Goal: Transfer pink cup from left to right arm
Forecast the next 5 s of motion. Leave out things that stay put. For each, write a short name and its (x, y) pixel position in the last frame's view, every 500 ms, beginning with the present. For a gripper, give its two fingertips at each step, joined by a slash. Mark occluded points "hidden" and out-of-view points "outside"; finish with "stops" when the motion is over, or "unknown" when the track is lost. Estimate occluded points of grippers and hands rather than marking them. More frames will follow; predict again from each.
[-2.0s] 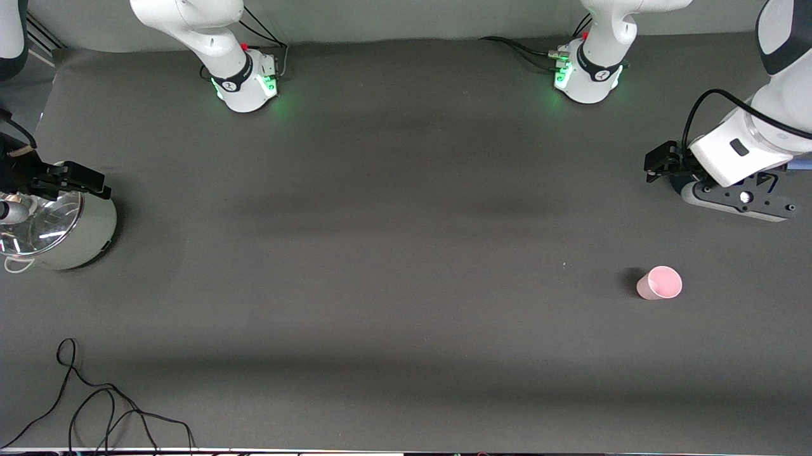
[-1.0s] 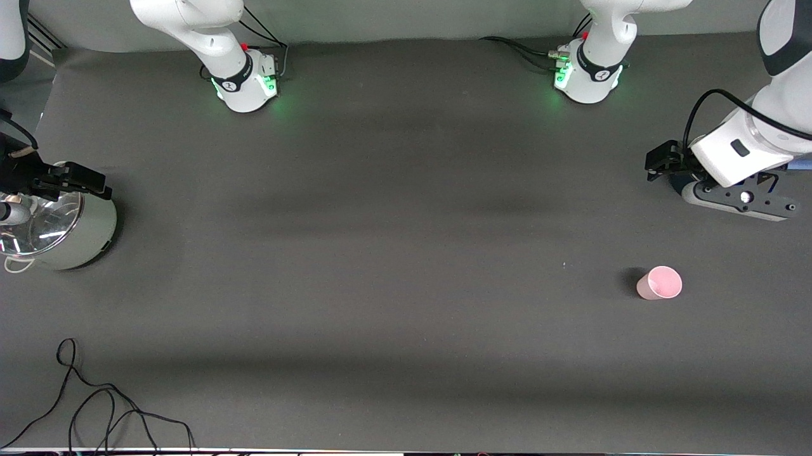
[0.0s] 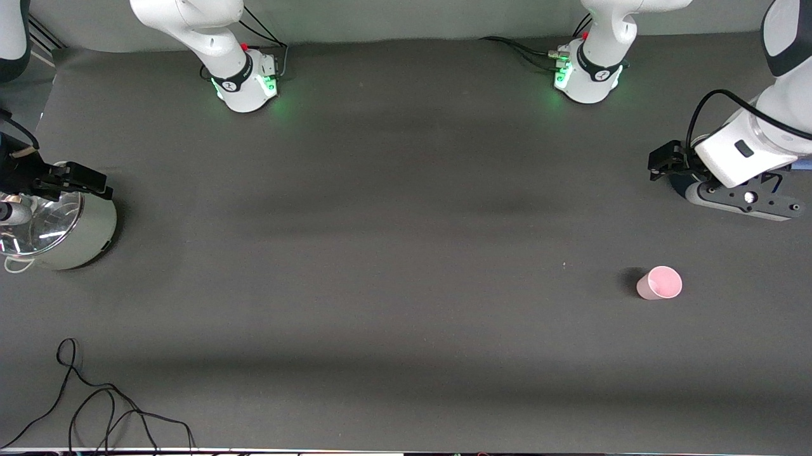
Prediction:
robot's left gripper: (655, 176)/(708, 186) (685, 176)/(738, 191) (720, 181)/(769, 207) (756, 203)/(794, 241) (743, 226)/(762, 267) (711, 240)/(723, 278) (677, 249)/(687, 284) (672, 261)/(686, 294) (663, 266)/(676, 300) (650, 270)/(663, 303) (644, 270)/(656, 304)

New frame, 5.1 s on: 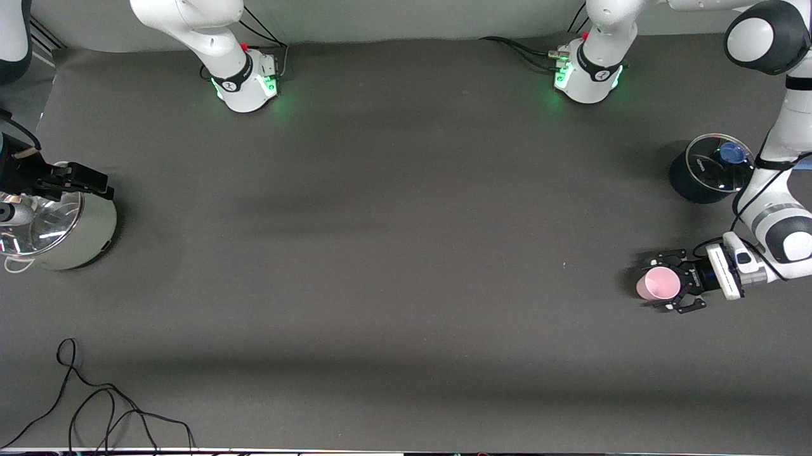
pink cup: (658, 284) (647, 291) (609, 313) (537, 325) (453, 296) (369, 266) (339, 253) (331, 247) stops
robot's left gripper: (642, 271)/(654, 304) (634, 280)/(642, 305) (591, 307)/(601, 334) (522, 337)/(538, 364) (426, 328)/(450, 350) (343, 271)/(367, 291) (314, 249)/(337, 268) stops
robot's right gripper: (62, 196)/(110, 195) (62, 196)/(110, 195) (62, 196)/(110, 195) (63, 197)/(111, 195) (63, 197)/(111, 196) (63, 197)/(111, 196) (71, 201)/(118, 198) (129, 232)/(178, 222) (191, 243)/(240, 232) (240, 238)/(288, 226) (260, 243)/(307, 232)

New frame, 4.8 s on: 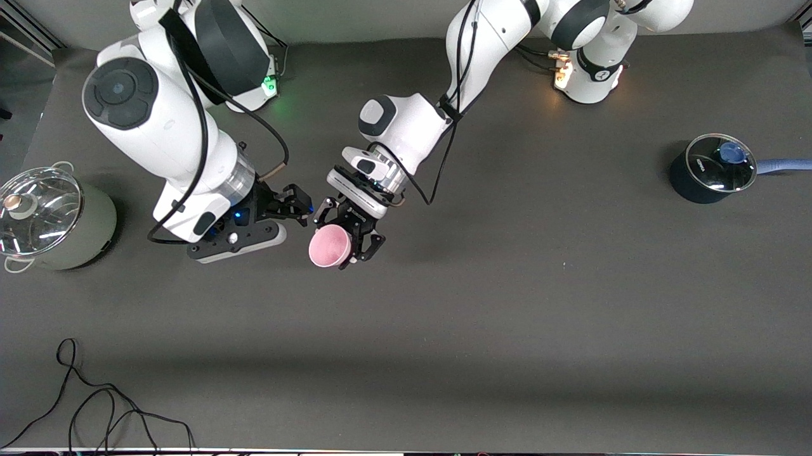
pink cup: (330, 246) (330, 246) (330, 246) (330, 246) (331, 246) (330, 247) (327, 255) (293, 267) (233, 277) (171, 280) (117, 285)
robot's left gripper: (315, 251)/(338, 270) (315, 251)/(339, 270) (316, 251)/(339, 270) (316, 252)/(339, 270) (315, 251)/(339, 270) (315, 251)/(341, 271) (314, 251)/(346, 278) (313, 261)/(343, 293) (346, 294)/(379, 327) (416, 315)/(446, 358) (572, 269)/(601, 317)
robot's right gripper: (255, 235)/(303, 223) (272, 257)/(317, 247) (285, 266)/(328, 257) (298, 263)/(330, 255) (315, 257)/(318, 257) (314, 256)/(317, 256) (309, 259)/(311, 259) (296, 276)/(298, 276) (221, 284)/(223, 283) (166, 290)/(168, 289) (82, 288)/(83, 287)

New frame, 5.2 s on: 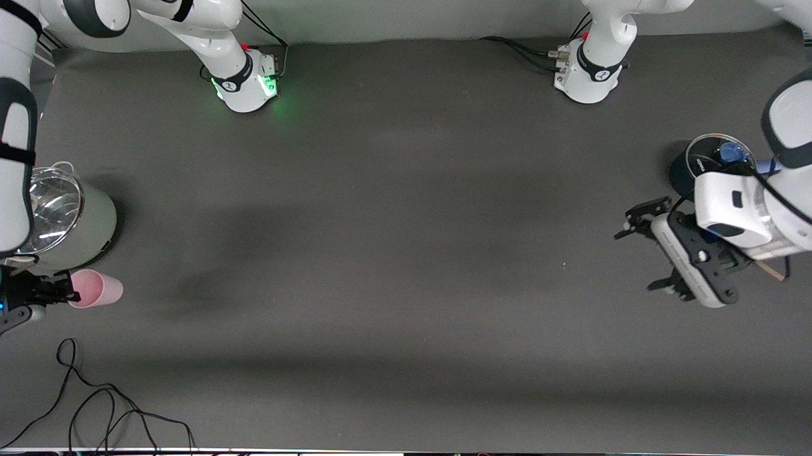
pink cup: (95, 289) (126, 312) stops
robot's left gripper: (619, 237)/(650, 283) (649, 200)/(694, 224) (644, 193)/(691, 204) (646, 173)/(695, 185) (662, 174)/(713, 184) (669, 176)/(723, 186) (685, 183)/(739, 192) (682, 186)/(736, 195) stops
robot's right gripper: (76, 298)/(77, 297) (109, 320)/(111, 320) (114, 320)/(115, 320) (103, 323)/(117, 316) (30, 289)/(68, 269) (60, 236)/(104, 223) (61, 204)/(109, 197) (58, 204)/(107, 202) (52, 202)/(101, 202) stops

